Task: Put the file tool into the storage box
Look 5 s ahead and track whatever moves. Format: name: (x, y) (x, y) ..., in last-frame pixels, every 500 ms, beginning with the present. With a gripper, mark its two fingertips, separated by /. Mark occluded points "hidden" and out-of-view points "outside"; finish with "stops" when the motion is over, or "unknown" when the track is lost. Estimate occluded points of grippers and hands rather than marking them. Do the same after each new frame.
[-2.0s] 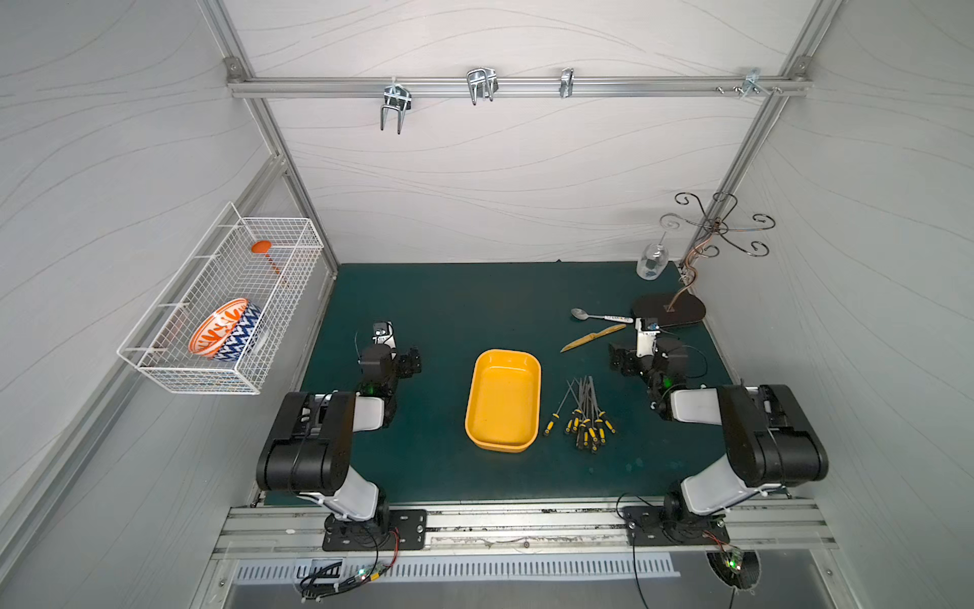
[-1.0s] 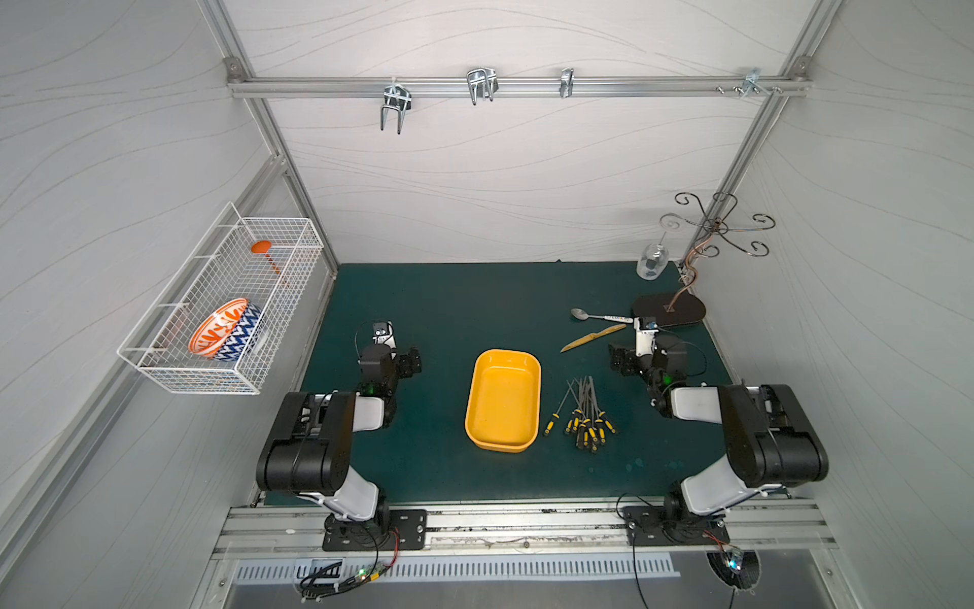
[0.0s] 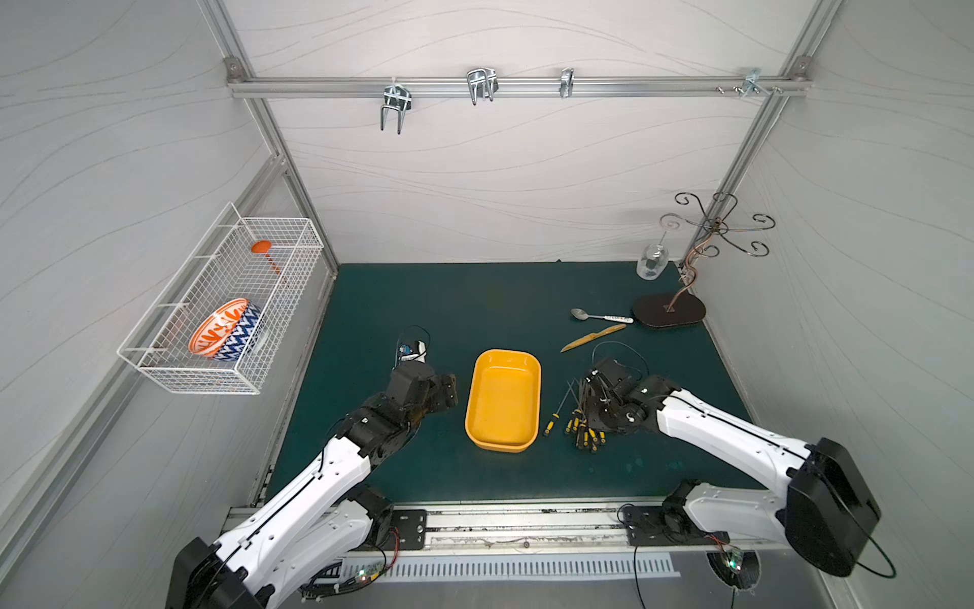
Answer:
file with yellow-black handle: (583, 414) (583, 414) (580, 396) (561, 386) (519, 387) (515, 393) (517, 401) (524, 410) stops
file with yellow-black handle: (560, 408) (560, 408) (560, 408) (560, 408) (560, 408) (560, 408) (560, 408) (560, 408) hidden (549, 403) (528, 385)
left gripper: (453, 379)/(453, 403) (452, 385)/(453, 409) (452, 385)/(453, 410) (480, 375)/(479, 400) (517, 379)/(515, 402) (519, 387)/(517, 403) (521, 394)/(518, 406) (527, 391)/(523, 413) (521, 390)/(514, 415) (516, 393)/(509, 418) (524, 393)/(518, 420)
right gripper: (586, 405)/(587, 428) (580, 412)/(582, 434) (580, 421)/(581, 432) (563, 399)/(564, 410) (525, 400)/(526, 411) (536, 394)/(537, 411) (550, 392)/(551, 415) (553, 408)/(554, 429) (549, 414)/(551, 432) (552, 424)/(554, 435) (531, 408)/(533, 418)

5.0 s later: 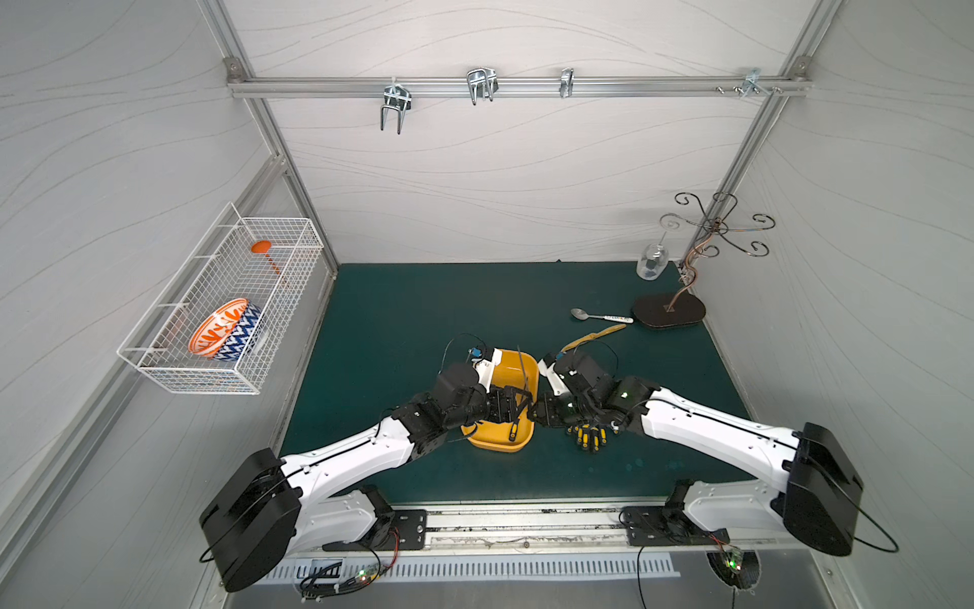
file with yellow-black handle: (527, 384) (517, 375) (505, 401) stops
file with yellow-black handle: (581, 416) (581, 416) (581, 416) (581, 416) (581, 416) (580, 416) (576, 416) hidden (566, 410) (542, 396) (523, 390)
file with yellow-black handle: hidden hidden (578, 402) (578, 402) (578, 402) (575, 401) (564, 398) (548, 393) (548, 393) (548, 393) hidden
left gripper: (525, 393)/(519, 420) (519, 396)/(516, 411) (510, 407)/(508, 418) (518, 403)/(512, 421) (518, 401)/(512, 422) (516, 400)/(510, 422) (517, 400)/(510, 422) (517, 400)/(510, 422) (520, 397)/(514, 420) (532, 387)/(525, 414) (526, 389)/(521, 414)
right gripper: (530, 407)/(531, 417) (517, 405)/(521, 419) (538, 392)/(541, 413) (575, 403)/(576, 424) (581, 416)/(583, 437) (575, 422)/(578, 443) (567, 422)/(571, 442) (562, 425)/(566, 442) (566, 430)/(569, 441) (543, 414)/(544, 425) (536, 406)/(539, 419)

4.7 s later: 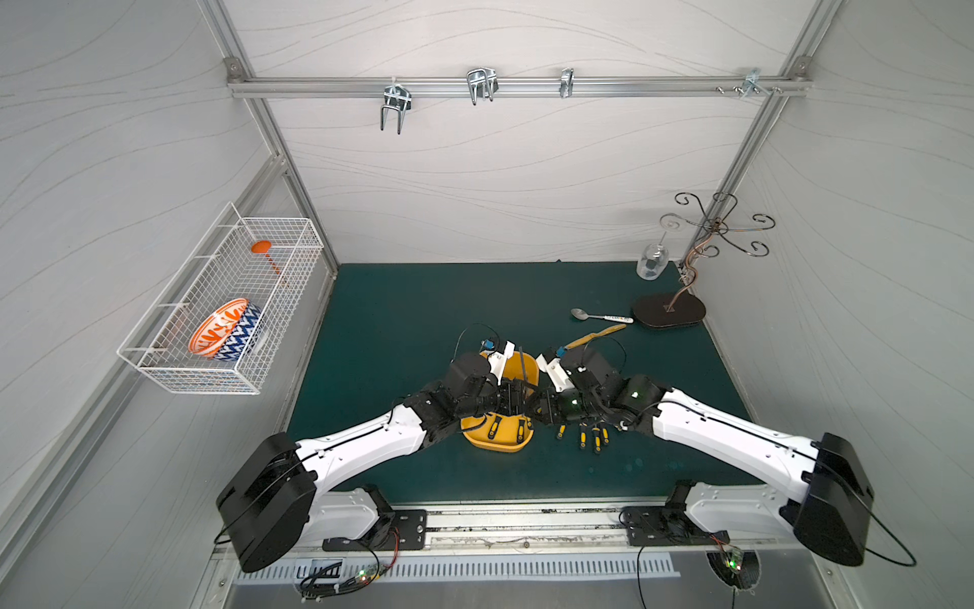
file with yellow-black handle: (525, 385) (521, 395) (516, 405) stops
file with yellow-black handle: (584, 417) (584, 417) (584, 417) (584, 417) (579, 413) (557, 399) (536, 384) (520, 386) (514, 405) stops
right gripper: (527, 405)/(530, 416) (544, 406)/(547, 421) (561, 407)/(564, 427) (572, 419)/(575, 438) (575, 430)/(578, 443) (556, 418)/(559, 429) (535, 406)/(538, 419) (526, 399)/(530, 417) (540, 401)/(545, 422) (559, 413)/(563, 432) (559, 421)/(562, 435)

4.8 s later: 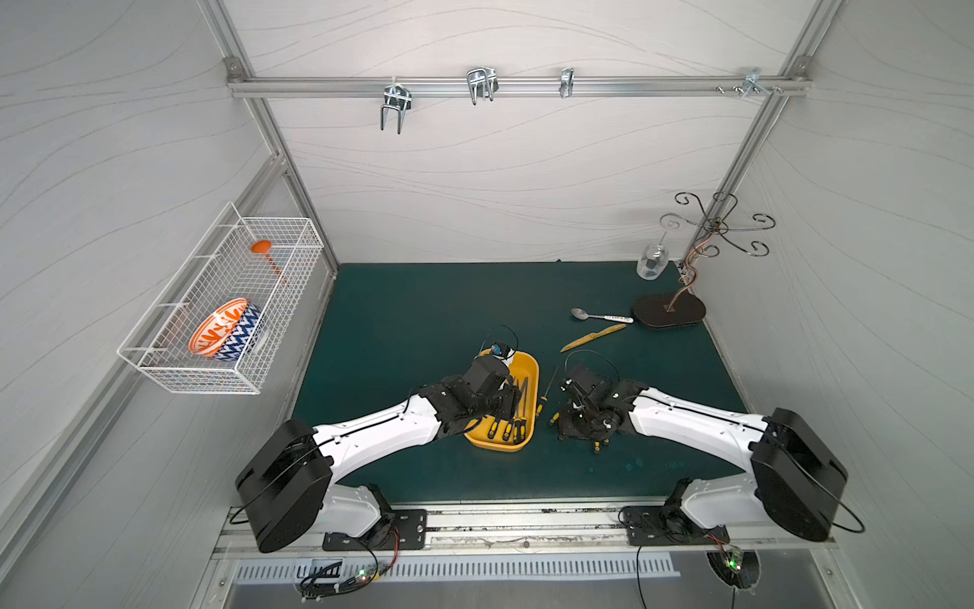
file with yellow-black handle: (572, 410) (561, 399) (549, 388) (530, 383) (527, 375) (507, 407) stops
file with yellow-black handle: (569, 402) hidden hidden hidden hidden hidden hidden hidden hidden hidden (536, 394)
left gripper: (517, 394)/(511, 419) (522, 394)/(516, 419) (527, 393)/(521, 418) (530, 391)/(525, 414) (528, 394)/(524, 410) (507, 412)/(504, 423) (507, 403)/(501, 425) (504, 402)/(498, 425) (504, 402)/(498, 425) (508, 401)/(502, 424) (526, 394)/(519, 420)
right gripper: (560, 422)/(563, 437) (557, 419)/(559, 431) (552, 415)/(554, 426) (532, 407)/(534, 420) (527, 402)/(531, 419) (540, 405)/(543, 425) stops

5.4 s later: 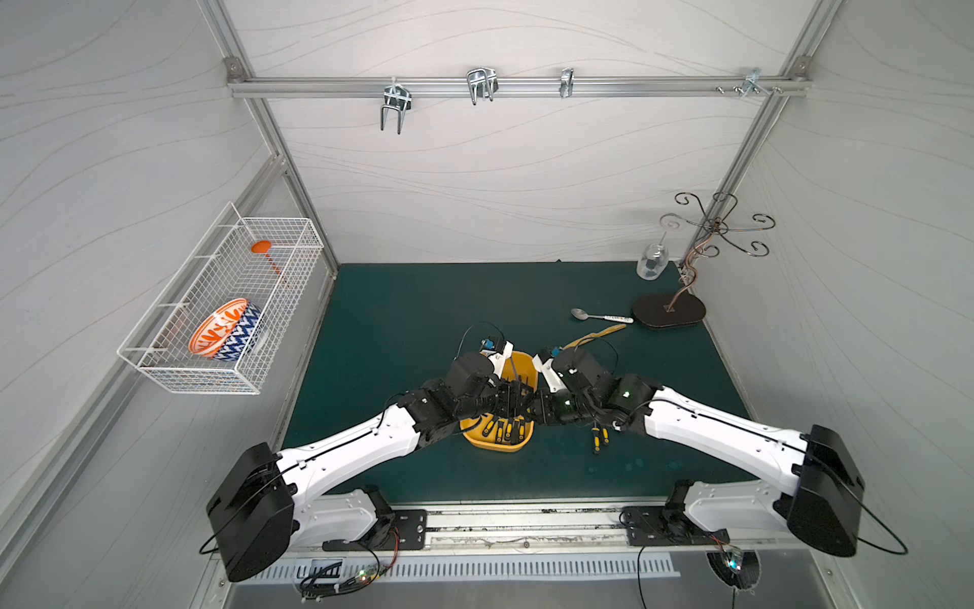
yellow storage box: (501, 400) (501, 400) (501, 400) (501, 400) (498, 400) (482, 399) stops
file with yellow-black handle: (524, 410) (524, 410) (524, 410) (524, 410) (520, 409) (505, 407) stops
file with yellow-black handle: (501, 408) (501, 408) (501, 408) (501, 408) (498, 408) (482, 408) stops
file with yellow-black handle: (514, 410) (514, 410) (514, 410) (514, 410) (511, 409) (496, 408) stops
file with yellow-black handle: (519, 411) (519, 411) (519, 411) (519, 411) (516, 411) (501, 410) stops
file with yellow-black handle: (508, 410) (508, 410) (508, 410) (508, 410) (505, 410) (490, 410) stops
file with yellow-black handle: (519, 387) (521, 379) (518, 383) (508, 406) (510, 409) (495, 408) stops
file with yellow-black handle: hidden hidden hidden hidden (537, 393) hidden hidden hidden (524, 384) (515, 385) (512, 380)
left gripper: (525, 388)/(519, 414) (524, 389)/(520, 406) (519, 397)/(514, 410) (507, 409)/(502, 423) (506, 402)/(500, 424) (501, 405)/(496, 426) (501, 405)/(496, 426) (501, 405)/(496, 426) (510, 397)/(504, 424) (514, 392)/(508, 418) (514, 392)/(510, 410)
right gripper: (525, 405)/(528, 416) (524, 400)/(527, 415) (530, 396)/(534, 418) (539, 398)/(544, 419) (549, 401)/(552, 420) (524, 396)/(527, 413) (528, 397)/(531, 414) (525, 407)/(528, 416) (528, 404)/(531, 414) (518, 401)/(521, 412) (518, 397)/(522, 414)

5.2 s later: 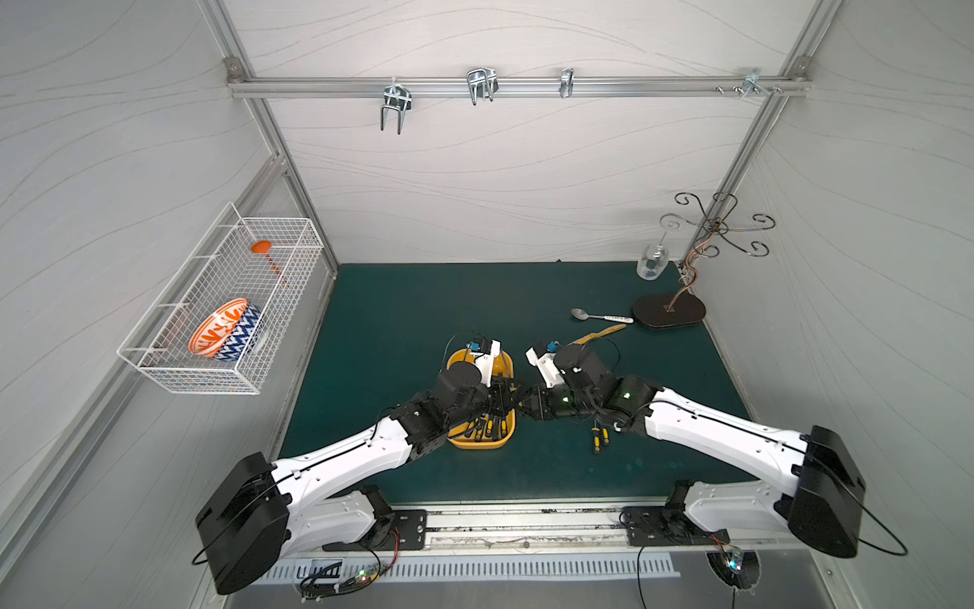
file with yellow-black handle: (511, 378) (517, 361) (498, 393) (495, 408) stops
left gripper: (514, 393)/(511, 407) (519, 384)/(516, 397) (501, 410)/(498, 422) (496, 422)/(492, 432) (499, 419)/(492, 432) (499, 419)/(492, 432) (499, 419)/(492, 432) (499, 419)/(492, 432) (500, 415)/(492, 431) (501, 407)/(493, 426) (501, 407)/(495, 426)
right gripper: (519, 396)/(524, 416) (522, 387)/(528, 407) (554, 338)/(558, 359) (557, 349)/(562, 370) (558, 350)/(563, 371) (561, 357)/(566, 379) (565, 365)/(569, 386) (563, 368)/(567, 389) (560, 368)/(565, 390) (560, 368)/(565, 390) (583, 394)/(586, 414)

